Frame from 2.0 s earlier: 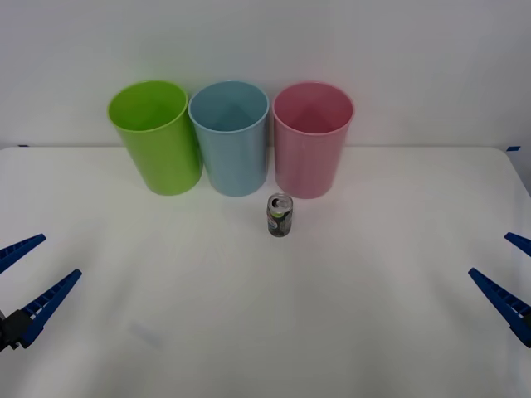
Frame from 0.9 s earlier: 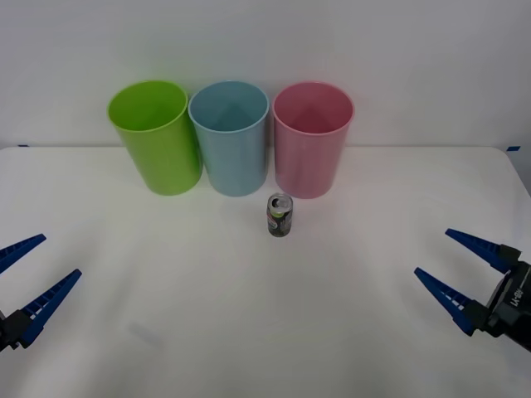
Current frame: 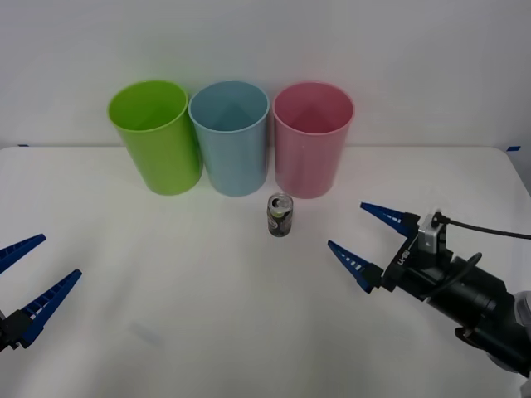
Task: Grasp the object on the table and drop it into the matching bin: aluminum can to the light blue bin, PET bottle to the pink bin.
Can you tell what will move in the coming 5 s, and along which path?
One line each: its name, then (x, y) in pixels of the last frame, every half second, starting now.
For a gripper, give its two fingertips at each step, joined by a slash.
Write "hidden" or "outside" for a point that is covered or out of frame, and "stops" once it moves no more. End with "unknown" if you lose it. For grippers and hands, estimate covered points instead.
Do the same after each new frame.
black aluminum soda can: (280, 215) (280, 215) (280, 215) (280, 215) (280, 215) (280, 215) (279, 215) (278, 215) (277, 213) (269, 200) (260, 184)
robot's right gripper: (333, 240)/(363, 206) (309, 234)/(337, 199) (296, 233)/(324, 199) (283, 236)/(311, 202) (269, 232)/(298, 201) (258, 226)/(288, 196) (255, 226)/(285, 196) (264, 217)/(276, 204) (267, 211)/(270, 209) (258, 200)/(261, 198) (247, 181)/(250, 178)

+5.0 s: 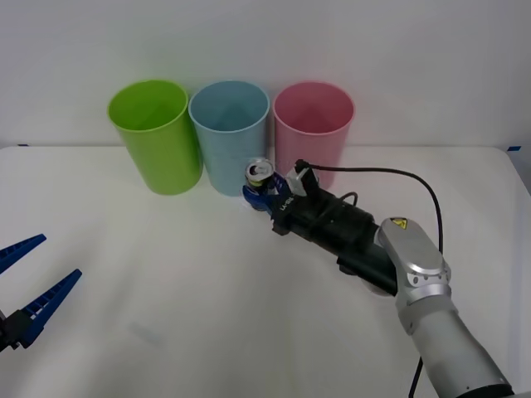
black aluminum soda can: (260, 184) (251, 162) (240, 123) (227, 80) (221, 54) (223, 51) (226, 48) hidden hidden hidden hidden
robot's right gripper: (247, 181)/(250, 178) (236, 160)/(239, 157) (221, 114)/(224, 110) (212, 64)/(215, 62) (210, 45)/(214, 43) (212, 43)/(216, 42) (204, 47)/(227, 36) (193, 53)/(236, 31) (191, 61)/(233, 40) (214, 78)/(254, 53) (250, 109)/(286, 78)

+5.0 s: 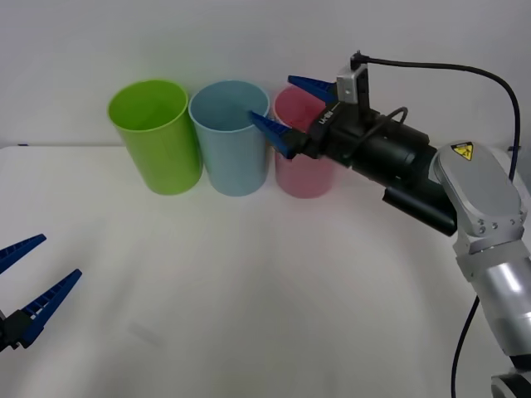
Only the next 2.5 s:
robot's right gripper: (250, 109)/(286, 78) (307, 163)/(341, 125) (352, 207)/(387, 164) (393, 247)/(426, 202) (406, 272)/(441, 231) (410, 281)/(444, 240)

